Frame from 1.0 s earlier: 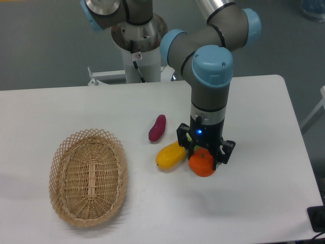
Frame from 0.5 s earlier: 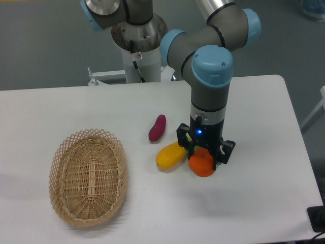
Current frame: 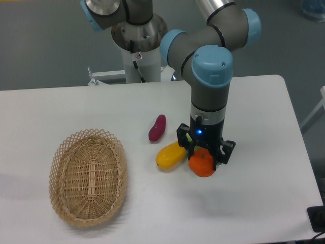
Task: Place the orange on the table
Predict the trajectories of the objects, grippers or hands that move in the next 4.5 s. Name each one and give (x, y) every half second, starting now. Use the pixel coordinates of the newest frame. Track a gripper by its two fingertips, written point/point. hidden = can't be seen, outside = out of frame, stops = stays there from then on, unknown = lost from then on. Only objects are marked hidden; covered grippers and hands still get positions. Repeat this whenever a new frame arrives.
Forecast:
orange: (203, 163) (201, 166) (190, 181) (177, 187) (164, 191) stops
gripper: (203, 168)/(186, 161) (203, 171)/(186, 163) (193, 184)/(176, 178) (178, 194)/(163, 188) (166, 194)/(151, 187) (166, 193)/(147, 185) (170, 194)/(145, 183) (173, 193)/(147, 182) (207, 182)/(176, 174) (243, 135)/(212, 121)

